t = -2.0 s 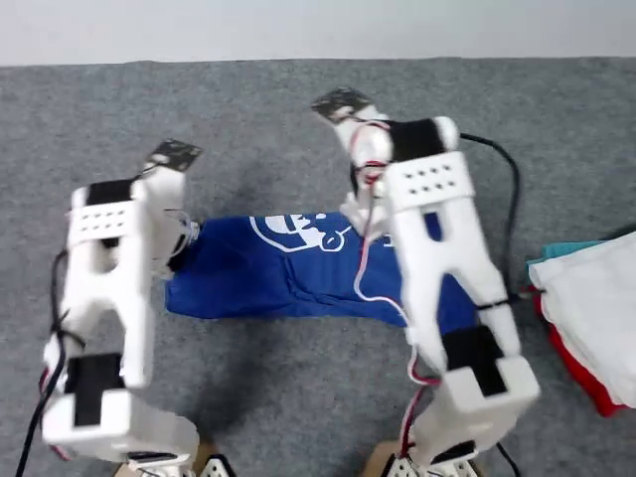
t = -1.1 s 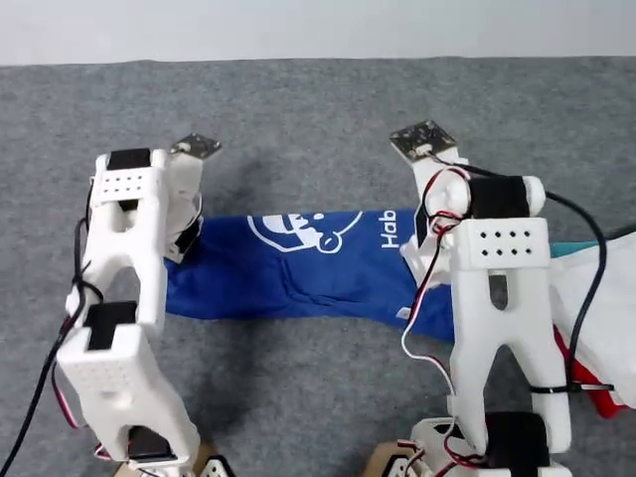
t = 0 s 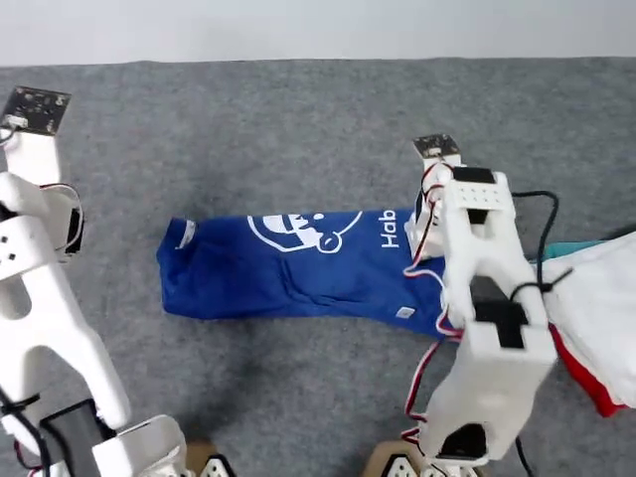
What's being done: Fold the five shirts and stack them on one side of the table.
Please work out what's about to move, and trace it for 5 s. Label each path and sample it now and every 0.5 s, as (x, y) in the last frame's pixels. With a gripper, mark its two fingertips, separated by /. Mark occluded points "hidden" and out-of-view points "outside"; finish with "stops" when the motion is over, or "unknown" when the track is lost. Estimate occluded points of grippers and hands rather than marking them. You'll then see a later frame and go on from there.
blue printed shirt: (317, 265) (317, 261) (317, 260) (317, 260) (317, 261) (318, 261) (329, 260) (353, 257) (348, 259) (323, 262) (294, 264)
left gripper: (77, 250)/(68, 258) (77, 250)/(68, 258) (77, 250)/(68, 258) (77, 250)/(68, 258) (77, 250)/(68, 258) (77, 250)/(68, 258) (77, 250)/(68, 258) (77, 250)/(68, 258) (77, 254)/(68, 262) (77, 264)/(68, 272) (78, 276)/(69, 284)
right gripper: (430, 258)/(442, 255) (430, 234)/(442, 232) (432, 217)/(444, 215) (434, 230)/(440, 212) (436, 237)/(438, 213) (439, 237)/(441, 222) (453, 235)/(454, 225) (481, 230)/(484, 220) (435, 220)/(434, 211) (365, 229)/(362, 221) (289, 243)/(284, 235)

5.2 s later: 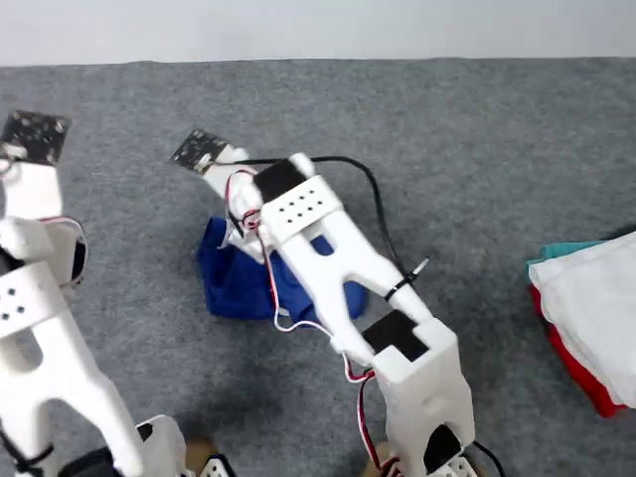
left gripper: (78, 280)/(70, 288) (94, 320)/(85, 328) (97, 328)/(88, 336) (97, 329)/(88, 337) (97, 329)/(88, 337) (97, 329)/(88, 337) (75, 335)/(68, 343) (62, 340)/(55, 348) (115, 326)/(107, 333) (201, 303)/(190, 309) (219, 287)/(208, 290)
right gripper: (258, 248)/(252, 241) (237, 240)/(230, 234) (250, 249)/(243, 243) (271, 261)/(264, 255) (275, 266)/(268, 260) (268, 265)/(261, 259) (230, 311)/(222, 307) (239, 305)/(231, 301) (293, 285)/(287, 278) (351, 284)/(348, 275) (342, 283)/(340, 274)

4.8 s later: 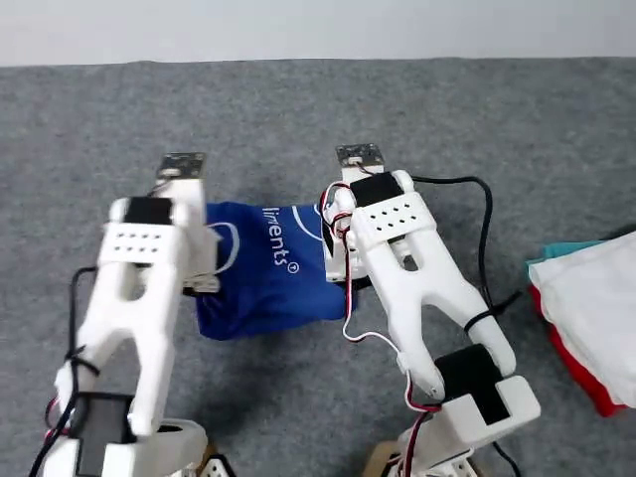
blue printed shirt: (273, 267) (273, 267) (273, 269) (266, 273) (261, 273) (261, 274) (262, 274) (262, 274) (262, 274) (260, 271) (257, 267)
left gripper: (206, 288)/(195, 292) (240, 284)/(229, 287) (219, 317)/(208, 320) (195, 319)/(184, 322) (183, 271)/(172, 274) (183, 283)/(173, 285) (185, 315)/(175, 317) (153, 286)/(142, 289) outside outside outside
right gripper: (350, 283)/(348, 274) (330, 283)/(329, 274) (339, 301)/(338, 292) (350, 291)/(349, 282) (331, 265)/(330, 256) (325, 261)/(324, 252) (325, 261)/(324, 252) (315, 271)/(314, 262) (293, 300)/(288, 293) (258, 309)/(251, 303) (219, 312)/(212, 306)

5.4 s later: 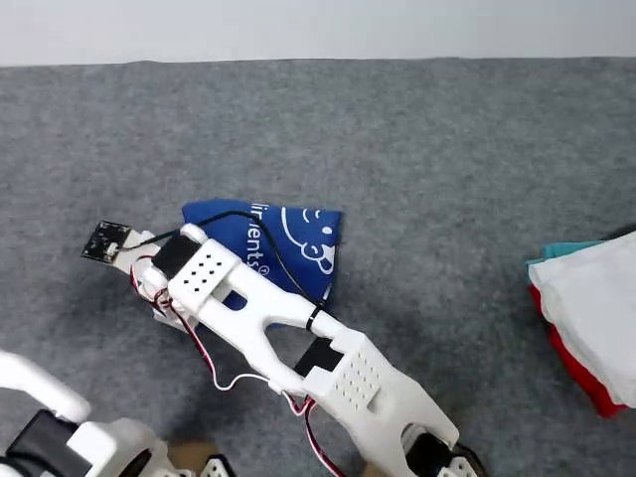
left gripper: outside outside outside outside outside outside outside outside (31, 292)/(24, 302) (111, 251)/(101, 258) (160, 269)/(150, 274)
right gripper: (189, 314)/(181, 309) (182, 304)/(174, 300) (187, 295)/(179, 290) (188, 299)/(180, 294) (183, 321)/(175, 317) (179, 315)/(171, 311) (192, 298)/(184, 294) (200, 298)/(192, 293) (205, 292)/(198, 287) (252, 243)/(246, 236) (297, 268)/(292, 261)

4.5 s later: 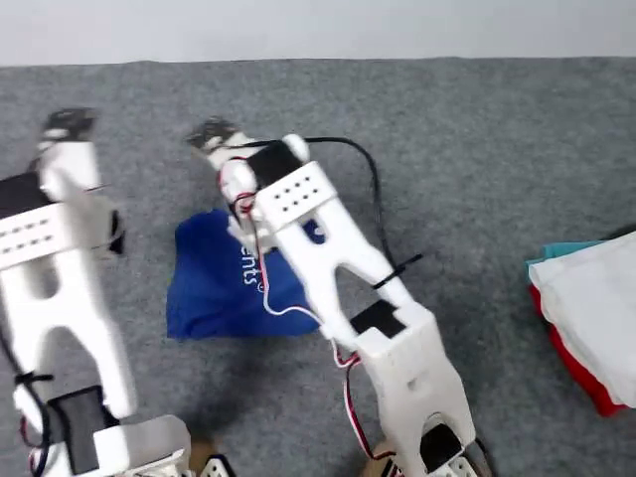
blue printed shirt: (251, 273) (253, 274) (253, 274) (253, 272) (253, 272) (253, 272) (254, 272) (258, 271) (294, 259) (330, 247) (349, 240)
left gripper: (120, 248)/(110, 254) (163, 271)/(153, 275) (192, 280)/(181, 283) (174, 251)/(163, 254) (120, 237)/(110, 242) (54, 273)/(46, 281) (32, 294)/(24, 302) stops
right gripper: (256, 243)/(250, 236) (299, 270)/(295, 262) (333, 287)/(329, 279) (334, 270)/(330, 261) (330, 255)/(326, 246) (321, 260)/(319, 243) (289, 274)/(288, 246) (290, 257)/(289, 247) (328, 238)/(325, 229) (366, 218)/(360, 211) (387, 206)/(380, 200)

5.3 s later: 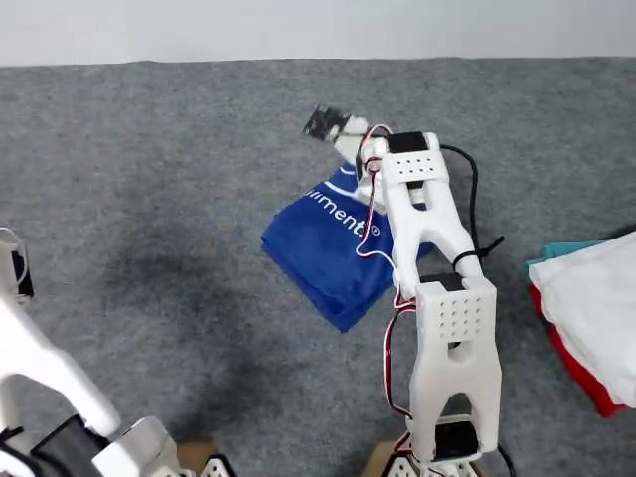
blue printed shirt: (350, 240) (350, 240) (350, 240) (350, 240) (350, 240) (351, 238) (357, 233) (363, 227) (379, 219) (428, 203) (481, 199)
left gripper: (32, 294)/(24, 302) (32, 294)/(24, 302) (32, 294)/(24, 302) (31, 294)/(23, 302) (32, 294)/(24, 302) (32, 294)/(24, 302) (32, 294)/(24, 302) (32, 294)/(24, 302) (33, 296)/(25, 304) (41, 305)/(33, 313) (46, 310)/(38, 318)
right gripper: (387, 205)/(380, 199) (397, 168)/(400, 140) (396, 182)/(412, 158) (360, 203)/(380, 180) (342, 212)/(362, 190) (346, 209)/(359, 196) (357, 207)/(368, 195) (368, 204)/(377, 195) (386, 197)/(394, 189) (434, 182)/(440, 173) (487, 179)/(494, 170)

